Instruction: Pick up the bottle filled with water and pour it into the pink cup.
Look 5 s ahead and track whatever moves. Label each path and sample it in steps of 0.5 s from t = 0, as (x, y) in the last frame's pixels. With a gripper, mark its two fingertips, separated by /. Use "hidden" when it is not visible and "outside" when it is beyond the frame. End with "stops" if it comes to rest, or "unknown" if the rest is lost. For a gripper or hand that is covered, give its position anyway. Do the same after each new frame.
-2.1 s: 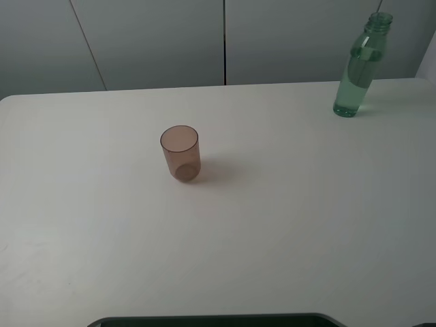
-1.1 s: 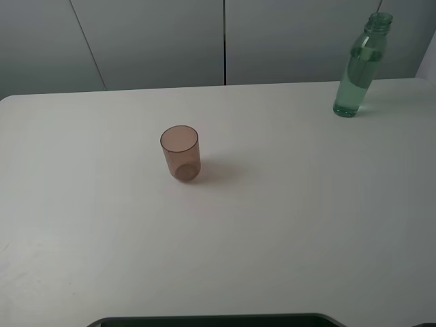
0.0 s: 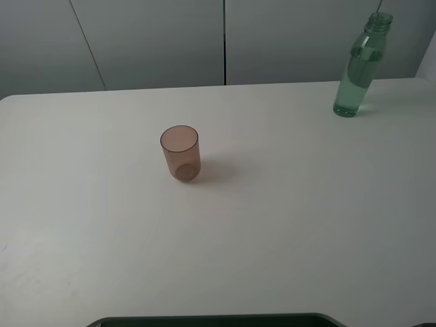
green transparent bottle: (362, 65) (362, 65) (362, 65) (362, 65) (362, 65) (362, 65) (362, 65) (362, 65) (362, 62) (362, 57) (362, 50)
black robot gripper: outside outside outside outside (341, 68)/(386, 71) (337, 63)/(380, 67) (338, 59)/(377, 63) (341, 56)/(376, 61) (342, 52)/(377, 56) (344, 47)/(377, 52) (345, 39)/(379, 44)

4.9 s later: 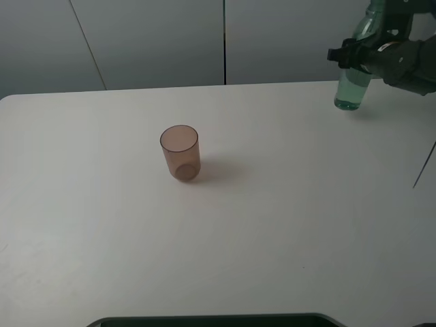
green transparent bottle: (362, 53) (362, 31) (325, 38) (298, 52) (278, 64) (258, 76) (249, 81) (240, 85) (233, 88) (236, 87) (241, 85)
black robot gripper: (345, 43)/(378, 48) (341, 19)/(381, 24) (298, 30)/(346, 34) (273, 51)/(316, 47) (257, 71)/(293, 57) (242, 92)/(269, 66) (237, 96)/(255, 67) (232, 100)/(240, 67) (229, 103)/(228, 67) (231, 102)/(229, 66) (236, 101)/(232, 65)

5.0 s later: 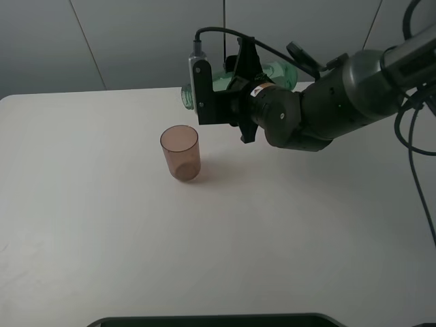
green transparent bottle: (240, 85) (241, 86) (244, 85) (246, 84) (247, 84) (250, 83) (251, 82) (250, 83) (245, 81) (241, 48) (285, 42)
black robot gripper: (236, 101)/(232, 65) (237, 101)/(231, 65) (240, 100)/(232, 65) (243, 100)/(234, 65) (245, 99)/(234, 64) (247, 99)/(236, 63) (248, 98)/(237, 63) (245, 99)/(238, 63) (236, 95)/(248, 58) (219, 47)/(256, 39) (263, 36)/(302, 37)

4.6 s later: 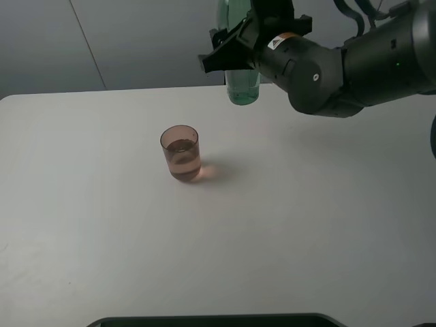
green transparent bottle: (240, 40) (296, 42) (352, 45) (352, 69) (350, 76) stops
black robot gripper: (215, 35)/(258, 34) (275, 36)/(313, 37) (334, 36)/(369, 40) (334, 62)/(369, 66) (331, 58)/(369, 62) (328, 46)/(373, 49) outside outside outside outside outside

